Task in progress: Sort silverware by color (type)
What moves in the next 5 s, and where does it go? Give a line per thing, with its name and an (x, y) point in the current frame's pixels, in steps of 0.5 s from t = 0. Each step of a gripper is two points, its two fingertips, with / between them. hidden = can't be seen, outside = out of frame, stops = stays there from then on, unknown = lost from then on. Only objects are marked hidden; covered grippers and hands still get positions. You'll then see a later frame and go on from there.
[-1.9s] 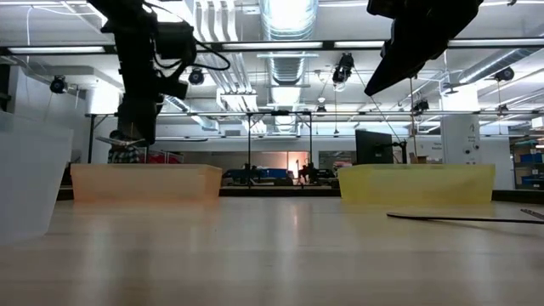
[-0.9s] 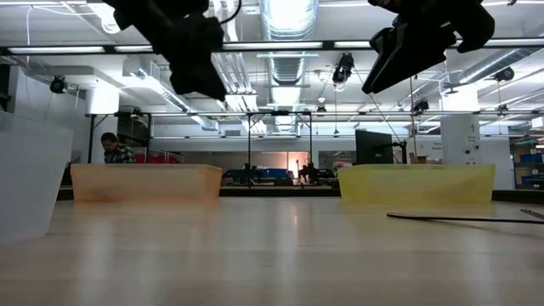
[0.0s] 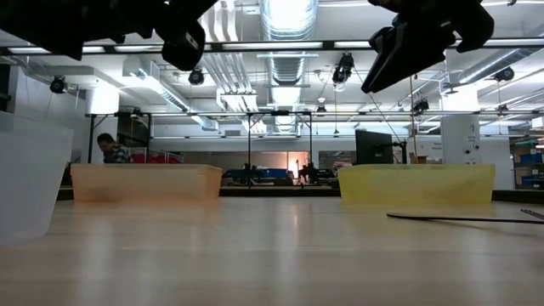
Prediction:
robot's left gripper: outside (229, 2)/outside (231, 7)/outside (231, 7)/outside (231, 9)/outside (231, 10)/(226, 0) (231, 10)/(226, 0) (231, 10)/outside (229, 8)/outside (226, 3)/outside (226, 6)/outside
robot's right gripper: (372, 92)/(365, 92) (343, 54)/(341, 63) (336, 58)/(341, 61) (336, 63)/(341, 69) (338, 64)/(342, 70) (347, 64)/(347, 74) (430, 49)/(430, 66) (508, 157)/(511, 165) (526, 193)/(523, 197) (533, 217)/(529, 216) (527, 210)/(525, 213)

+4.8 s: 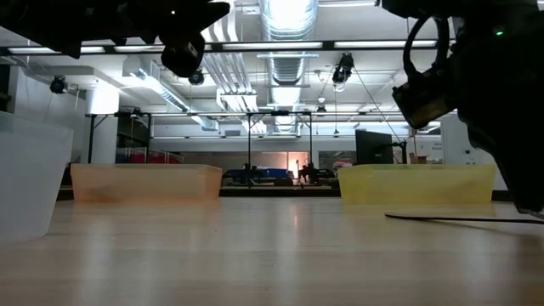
black fork: (473, 219) (463, 219) (453, 218) (420, 185) (373, 130) (326, 75) (304, 46) (299, 35) (289, 30) (259, 47) (184, 109)
robot's left gripper: (226, 5)/outside (226, 7)/outside (226, 7)/outside (229, 13)/(225, 1) (244, 46)/(245, 38) (273, 42)/(282, 29) (274, 26)/(285, 12) (276, 1)/outside outside (262, 25)/(262, 25) (187, 102)/(187, 102)
robot's right gripper: (534, 210)/(531, 211) (536, 236)/(530, 234) (512, 238)/(512, 238) (408, 150)/(408, 150) (324, 52)/(324, 52) (303, 58)/(303, 58) (295, 36)/(295, 36) (291, 25)/(291, 25) (288, 18)/(289, 18) (286, 12)/(293, 12) (296, 30)/(304, 31)

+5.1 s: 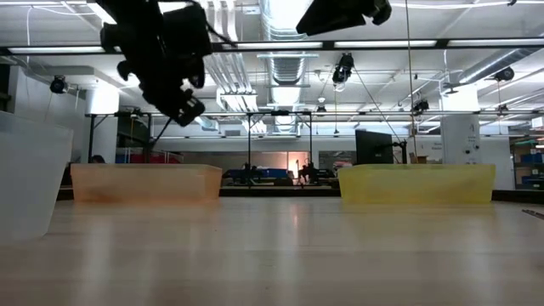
black fork: (169, 122) (159, 134) (167, 143) hidden hidden hidden hidden hidden hidden hidden hidden
robot's left gripper: (176, 115)/(176, 115) (163, 131)/(164, 131) (163, 134)/(172, 141) (169, 143)/(180, 147) (216, 119)/(227, 117) (241, 67)/(250, 56) (243, 62)/(252, 49) (246, 56)/(255, 42) stops
robot's right gripper: (299, 33)/(306, 34) (304, 33)/(311, 34) (356, 48)/(359, 55) (473, 92)/(472, 99) outside outside outside outside outside outside outside

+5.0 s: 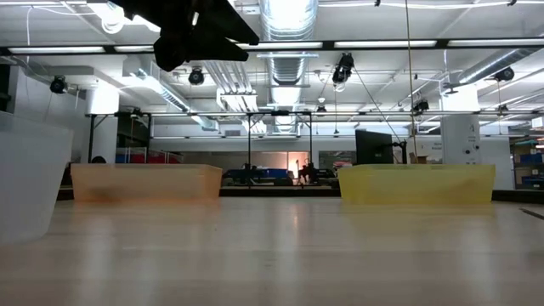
iridescent fork: hidden hidden (467, 14) (423, 4) (393, 4) (389, 6) (409, 2) (303, 34) hidden hidden hidden
robot's left gripper: (246, 55)/(255, 42) (248, 58)/(257, 45) outside outside outside outside outside outside outside outside outside
robot's right gripper: outside outside (450, 7)/(450, 8) outside outside outside outside outside outside outside outside

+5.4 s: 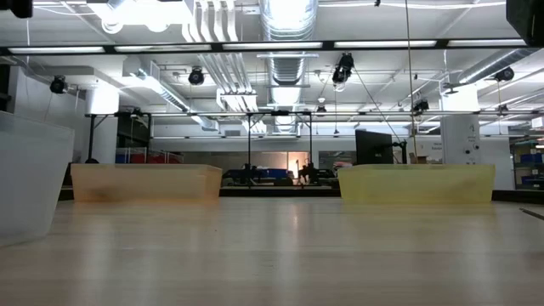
robot's left gripper: (22, 15)/(5, 7) (39, 105)/(38, 107) (3, 142)/(15, 142) outside/(1, 137) outside outside outside (25, 199)/(42, 196) (67, 164)/(70, 163) (36, 175)/(20, 177) (6, 194)/outside

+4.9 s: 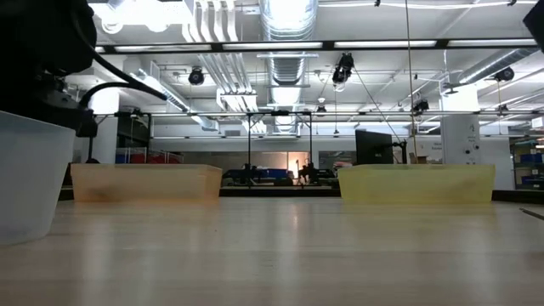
copper-colored utensil: hidden hidden hidden (39, 213) (82, 204) (184, 158) (278, 67) (335, 18) (356, 10) (371, 9) (378, 9)
robot's left gripper: (5, 194)/outside (33, 200)/(20, 203) (25, 214)/(10, 217) (42, 215)/(31, 218) (82, 214)/(82, 214) (217, 155)/(217, 155) (313, 34)/(313, 34) outside outside outside outside
robot's right gripper: outside outside outside outside outside outside (437, 57)/(433, 69) outside/(362, 3) outside outside outside

